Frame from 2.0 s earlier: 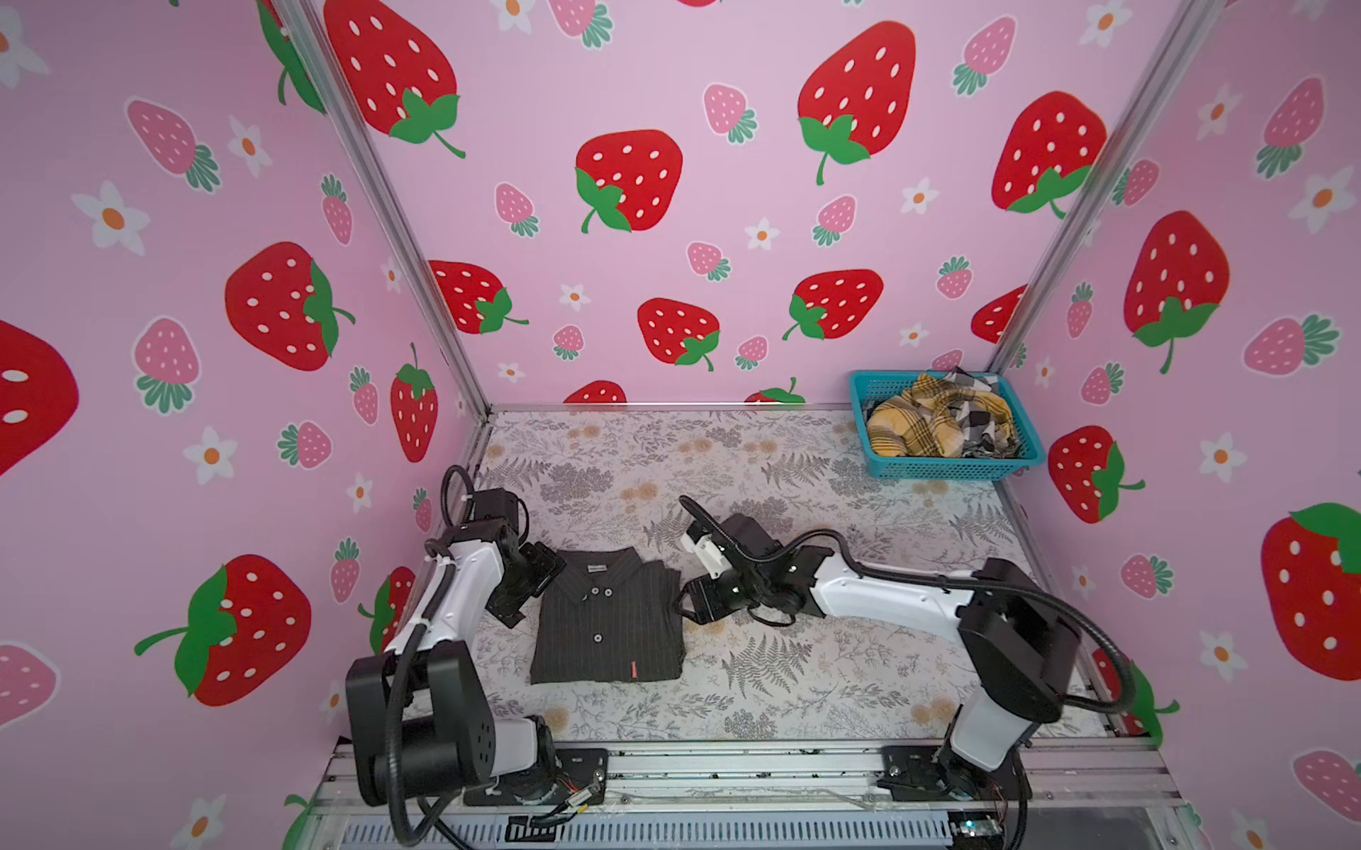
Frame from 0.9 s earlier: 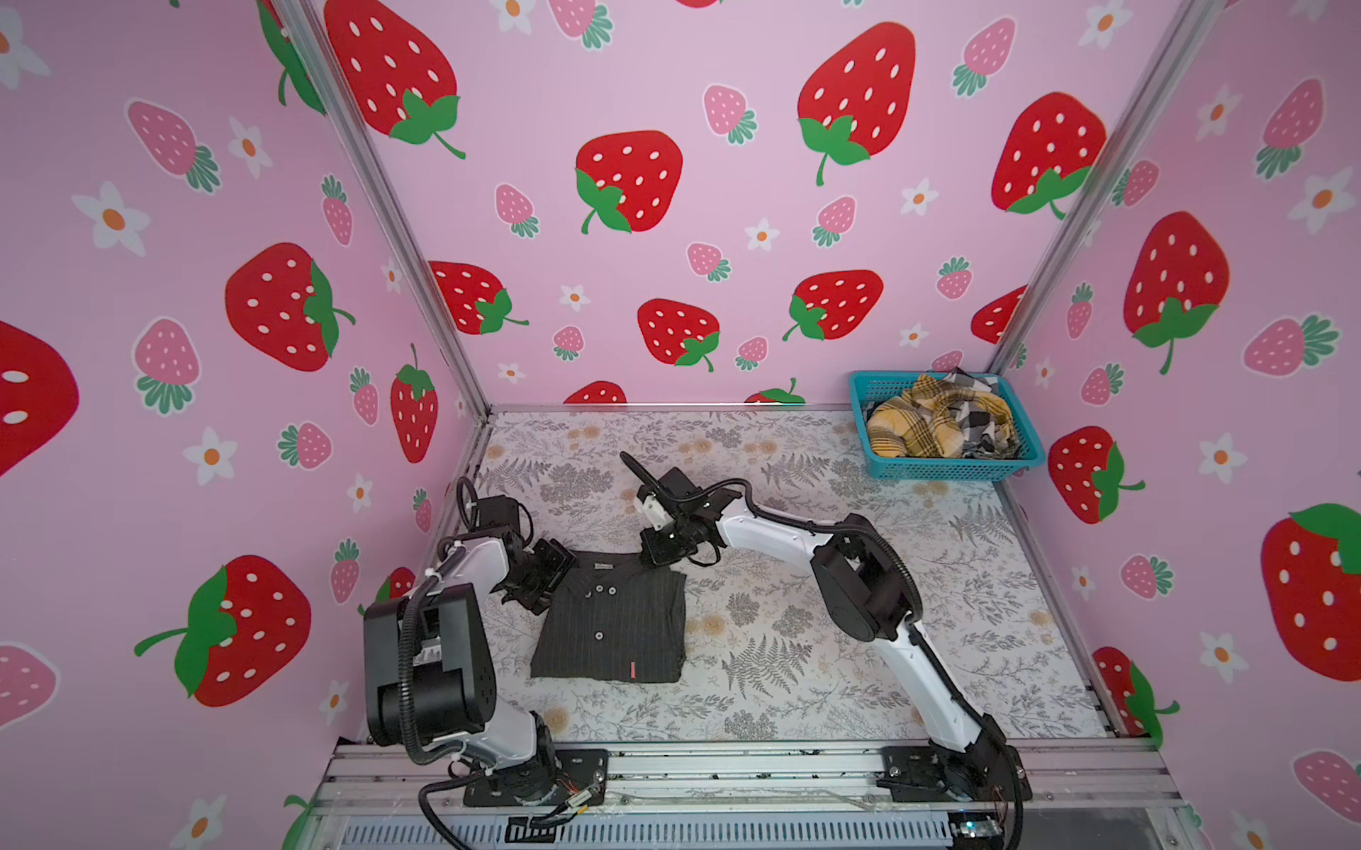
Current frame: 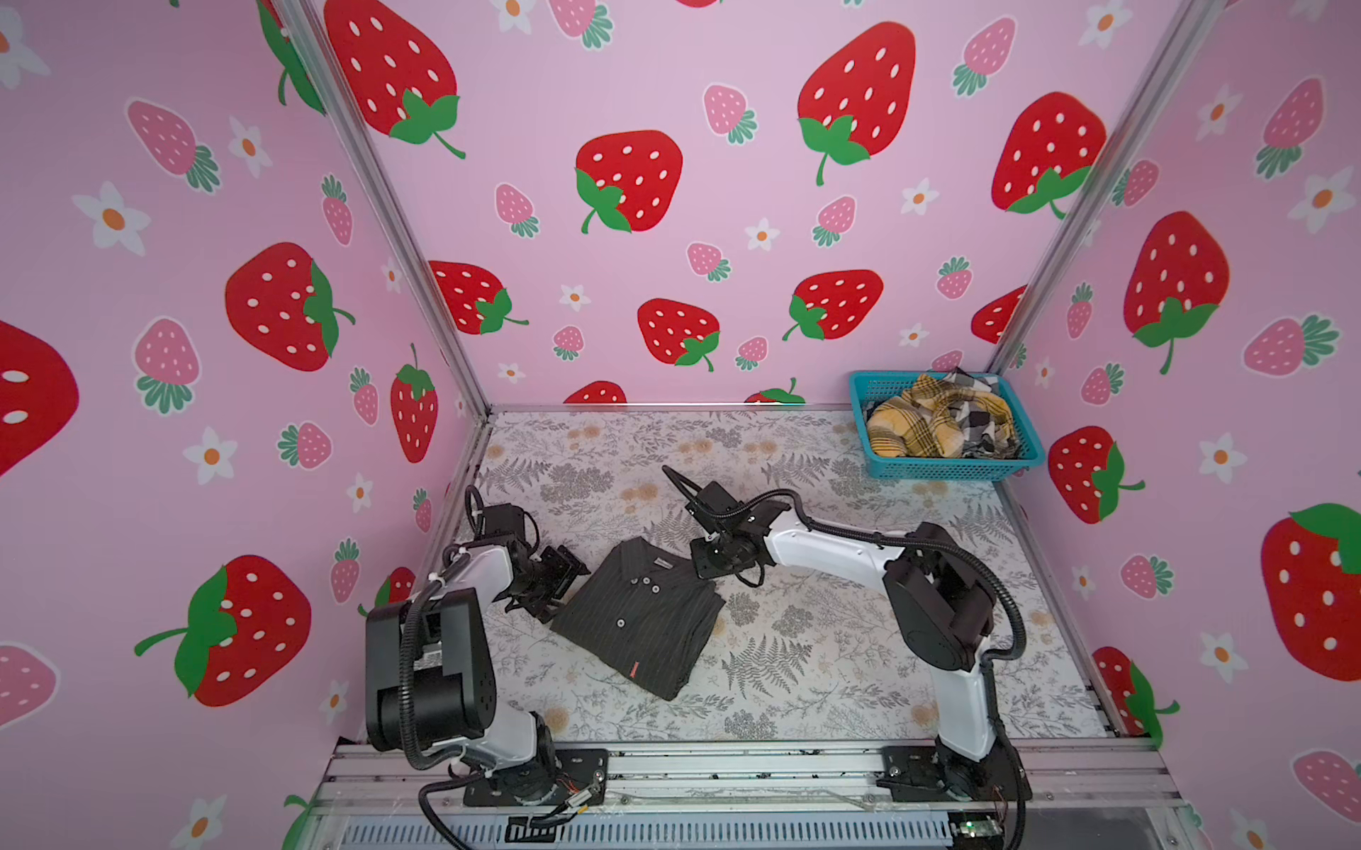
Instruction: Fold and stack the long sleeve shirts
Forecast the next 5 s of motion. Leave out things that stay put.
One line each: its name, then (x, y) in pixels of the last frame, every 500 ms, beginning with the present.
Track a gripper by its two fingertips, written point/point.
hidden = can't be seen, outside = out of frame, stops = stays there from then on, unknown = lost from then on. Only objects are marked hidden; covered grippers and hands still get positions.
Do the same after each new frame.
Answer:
folded dark gray pinstriped shirt: (638, 614) (639, 614) (642, 614) (650, 613) (659, 613) (669, 609) (683, 603) (692, 603) stops
robot's left gripper: (566, 604)/(588, 572) (568, 604)/(589, 572) (571, 608)/(591, 578) (571, 609)/(591, 579) (574, 608)/(593, 579) (579, 608)/(597, 578) (611, 623)/(634, 598) (633, 571)/(641, 563) (646, 582)/(648, 581) (639, 548)/(645, 542) (638, 568)/(639, 567)
robot's right gripper: (697, 564)/(712, 562) (699, 580)/(722, 580) (703, 591)/(721, 592) (707, 583)/(714, 584) (713, 569)/(713, 569) (742, 587)/(742, 587) (738, 547)/(758, 545) (744, 576)/(747, 576) (758, 595)/(758, 595) (745, 563)/(749, 563) (693, 566)/(700, 564)

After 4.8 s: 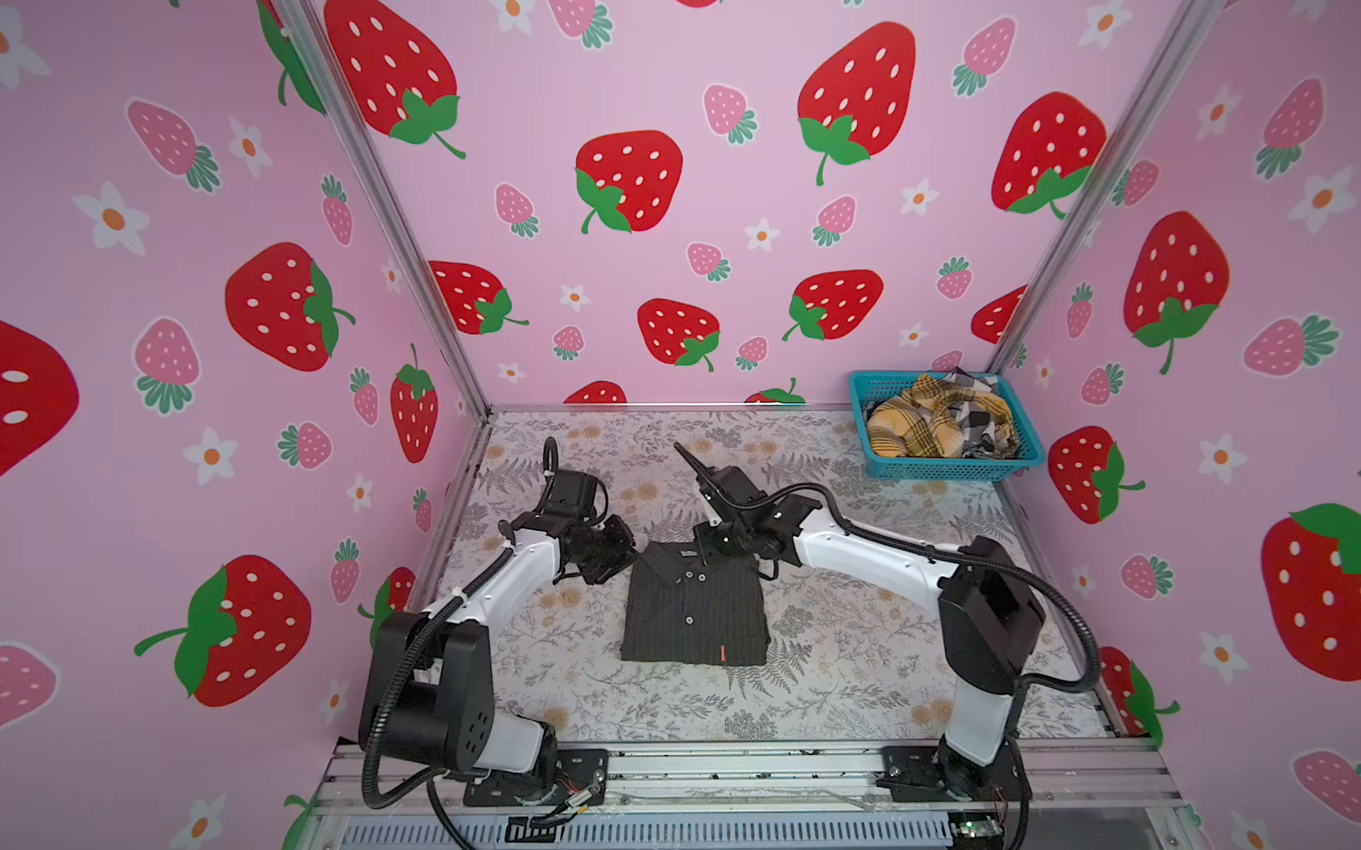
robot's left gripper: (636, 557)/(638, 555) (638, 567)/(638, 567) (632, 573)/(634, 570) (641, 578)/(642, 577) (660, 620)/(660, 620) (652, 567)/(652, 567) (611, 622)/(631, 606) (650, 631)/(652, 630) (661, 645)/(661, 645) (650, 634)/(662, 625) (616, 609)/(632, 595)
robot's right gripper: (694, 546)/(703, 544) (699, 583)/(705, 581) (711, 591)/(718, 589) (733, 608)/(750, 604) (760, 633)/(770, 633) (768, 616)/(781, 616) (754, 628)/(767, 626) (761, 648)/(769, 648) (735, 628)/(744, 627) (712, 648)/(719, 646) (731, 606)/(742, 606)

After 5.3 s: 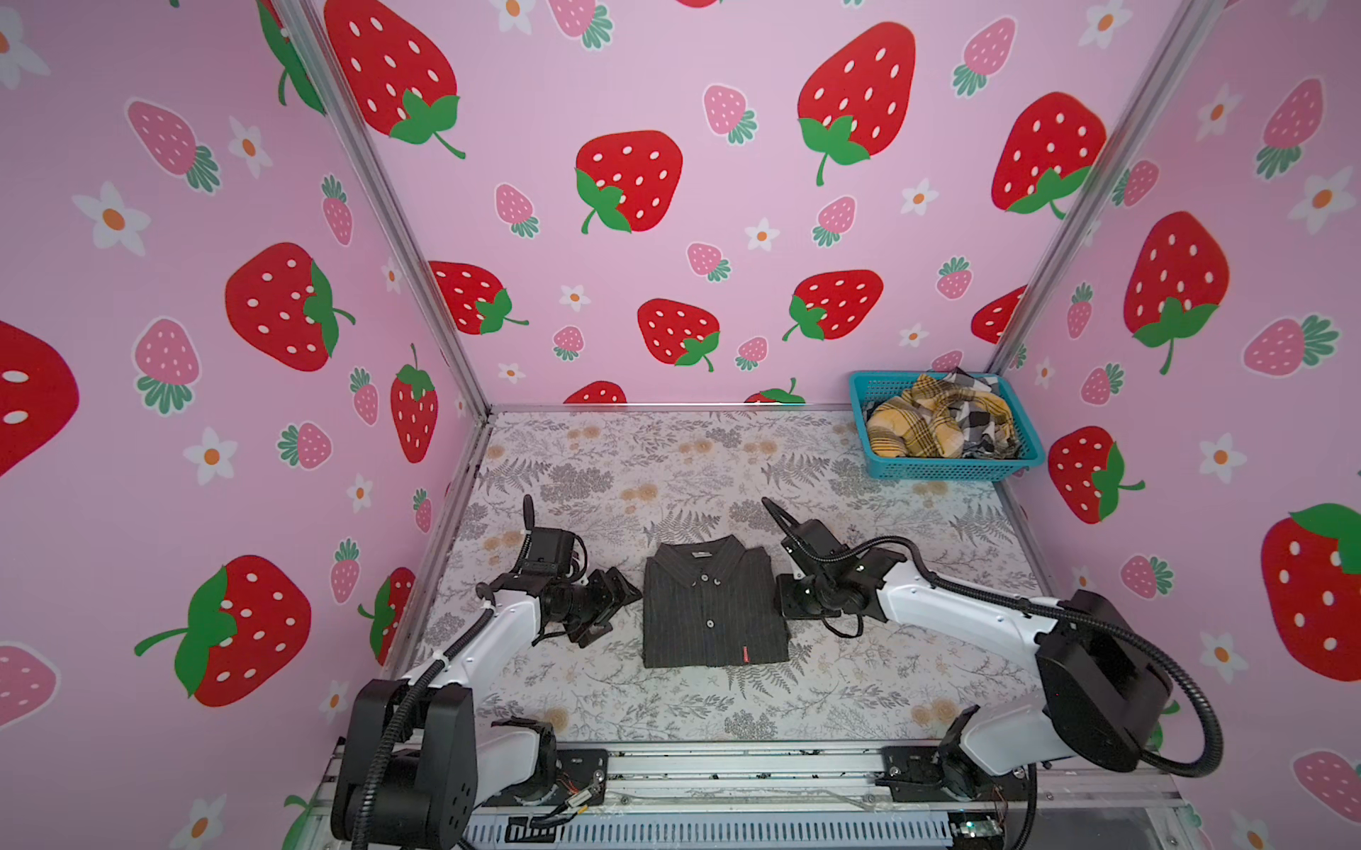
robot's left gripper: (612, 623)/(640, 594) (624, 619)/(647, 591) (632, 610)/(652, 584) (641, 607)/(660, 580) (647, 605)/(665, 579) (637, 620)/(658, 590) (643, 615)/(660, 589) (640, 621)/(660, 592) (659, 611)/(674, 588) (662, 603)/(664, 601) (652, 584)/(654, 583)
robot's right gripper: (773, 606)/(783, 607) (775, 602)/(785, 602) (757, 600)/(764, 601) (758, 599)/(764, 601) (758, 598)/(764, 599) (758, 598)/(763, 599) (746, 583)/(753, 583) (724, 577)/(729, 578) (734, 580)/(739, 581) (739, 581)/(745, 582) (762, 580)/(775, 581)

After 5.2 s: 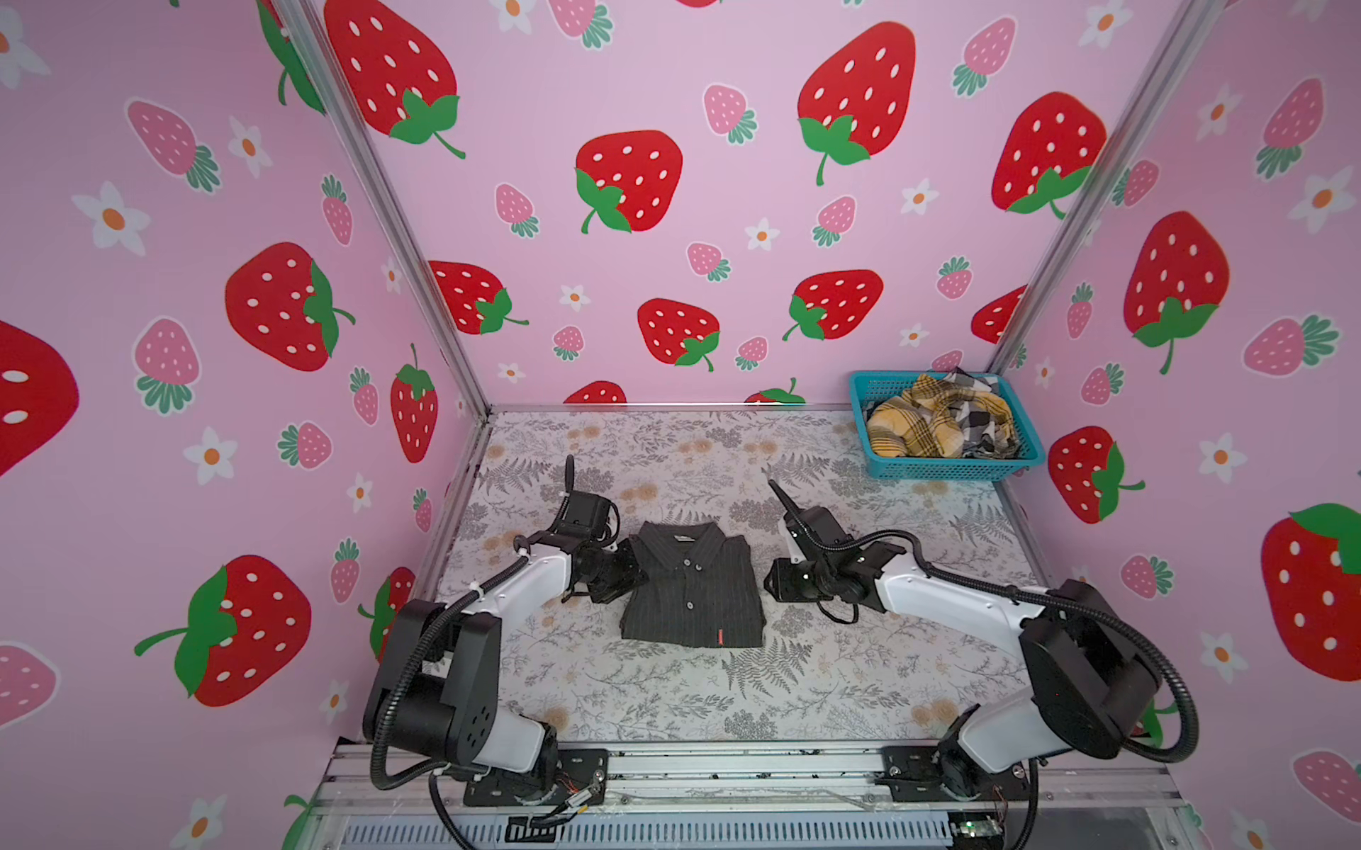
folded dark gray pinstriped shirt: (693, 584) (641, 565) (591, 542) (552, 520) (525, 506) stops
robot's left gripper: (644, 578)/(645, 577) (599, 551)/(601, 550) (544, 535)/(546, 534) (497, 504)/(499, 503) (463, 504)/(495, 499) (462, 477)/(465, 476) (474, 515)/(474, 515) (470, 513)/(470, 513) (537, 519)/(537, 519) (549, 509)/(568, 501) (532, 555)/(571, 545)
robot's right gripper: (765, 584)/(777, 586) (769, 591)/(780, 592) (770, 591)/(780, 592) (768, 600)/(777, 601) (766, 601)/(774, 602) (764, 598)/(773, 599) (769, 586)/(778, 586) (772, 588)/(780, 588) (787, 544)/(802, 545) (863, 503)/(922, 516) (942, 549)/(999, 576)

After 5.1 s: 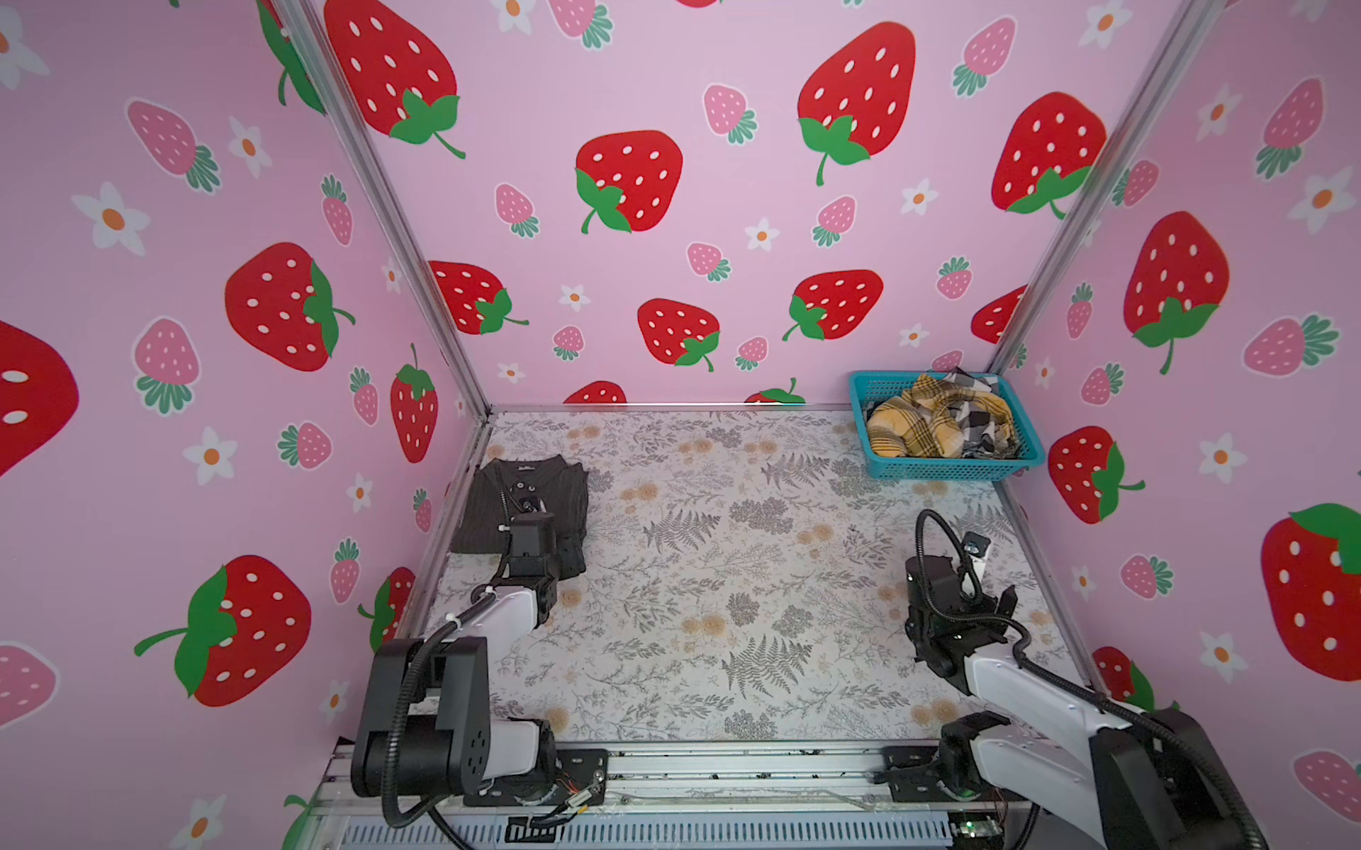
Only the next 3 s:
robot's left gripper: (532, 553)/(571, 544) (555, 521)/(592, 519) stops
robot's right gripper: (954, 560)/(1009, 590) (907, 521)/(960, 535) (891, 519)/(943, 523) stops

